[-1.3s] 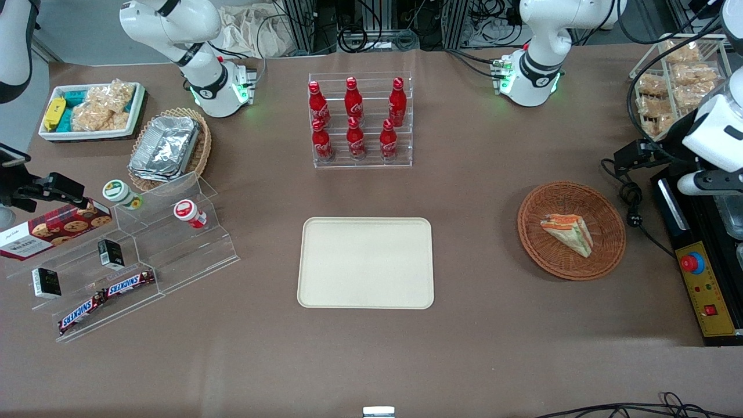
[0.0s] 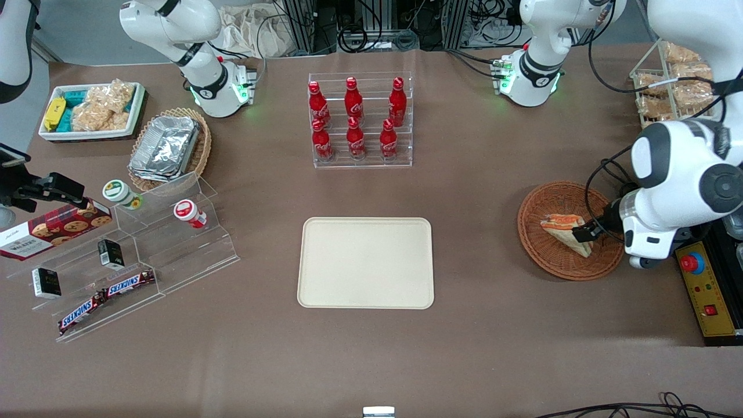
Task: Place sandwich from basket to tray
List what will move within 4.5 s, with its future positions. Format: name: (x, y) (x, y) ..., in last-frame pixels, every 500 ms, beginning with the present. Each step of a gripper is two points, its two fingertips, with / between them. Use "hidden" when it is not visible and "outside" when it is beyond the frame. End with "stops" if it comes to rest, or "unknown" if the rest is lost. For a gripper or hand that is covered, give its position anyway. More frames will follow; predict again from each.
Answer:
triangular sandwich: (569, 233) (569, 233) (572, 235) (568, 232) (514, 230) (449, 244) (421, 265) (418, 263) stops
right gripper: (580, 229)/(576, 238) (569, 228)/(563, 238) (571, 229)/(564, 238) (568, 225)/(560, 234) (519, 224)/(508, 230) (456, 241)/(443, 243) (428, 261)/(414, 261) (443, 256)/(426, 256) (465, 250)/(446, 248) (525, 237)/(502, 235)

